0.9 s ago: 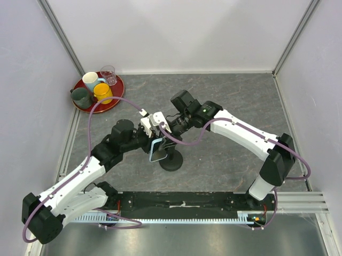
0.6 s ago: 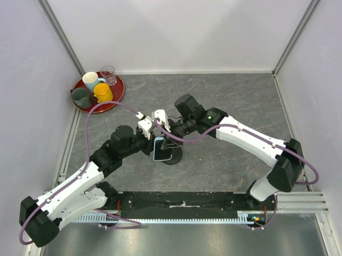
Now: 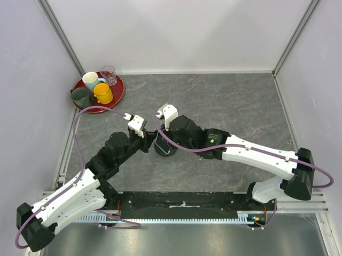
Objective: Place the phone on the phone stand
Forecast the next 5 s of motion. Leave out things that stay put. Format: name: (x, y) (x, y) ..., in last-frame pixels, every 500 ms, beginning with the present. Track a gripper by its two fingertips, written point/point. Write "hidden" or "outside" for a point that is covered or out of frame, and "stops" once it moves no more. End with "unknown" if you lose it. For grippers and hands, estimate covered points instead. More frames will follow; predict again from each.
phone with light blue case: (165, 141) hidden (180, 124) (180, 123) (184, 124) (188, 123) (189, 124) (189, 124) (191, 125) (192, 124) (190, 121)
black phone stand with round base: (166, 143) (177, 135) (184, 133) (186, 133) (187, 132) (190, 132) (190, 132) (190, 132) (191, 133) (191, 132) (190, 129)
robot's left gripper: (155, 132)/(155, 132) (149, 128)/(149, 128) (149, 131)/(150, 131) (157, 135)/(161, 136) (157, 128)/(164, 130) (168, 123)/(173, 126) (178, 118)/(180, 124) (185, 118)/(185, 123) (186, 120)/(186, 124) (186, 118)/(187, 122) (177, 113)/(184, 124)
robot's right gripper: (166, 135)/(168, 134) (171, 121)/(173, 120) (178, 120)/(179, 119) (181, 121)/(187, 118) (188, 124)/(197, 119) (193, 123)/(197, 119) (192, 124)/(199, 117) (193, 123)/(199, 117) (192, 123)/(197, 118) (193, 121)/(195, 120) (191, 120)/(193, 119)

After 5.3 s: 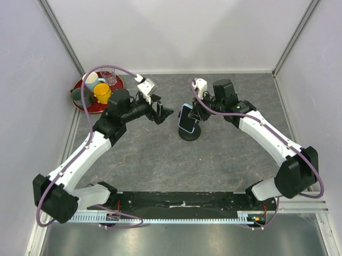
phone with light blue case: (188, 118) (191, 96) (196, 78) (197, 75) (196, 75) (196, 75) (197, 74) (199, 72) (198, 69) stops
black phone stand with round base: (189, 127) (192, 106) (196, 89) (196, 86) (196, 86) (196, 86) (196, 86) (196, 83) (194, 81) stops
robot's left gripper: (162, 99)/(173, 110) (154, 101)/(167, 109) (159, 103)/(171, 111) (161, 104)/(172, 111) (162, 105)/(173, 112) (163, 105)/(174, 113) stops
robot's right gripper: (189, 115)/(190, 114) (194, 89)/(195, 88) (199, 73)/(200, 72) (198, 71)/(204, 65) (203, 74)/(216, 68) (200, 87)/(209, 84) (205, 80)/(209, 79) (208, 75)/(210, 74) (207, 73)/(209, 72) (204, 74)/(207, 72) (202, 81)/(216, 74)

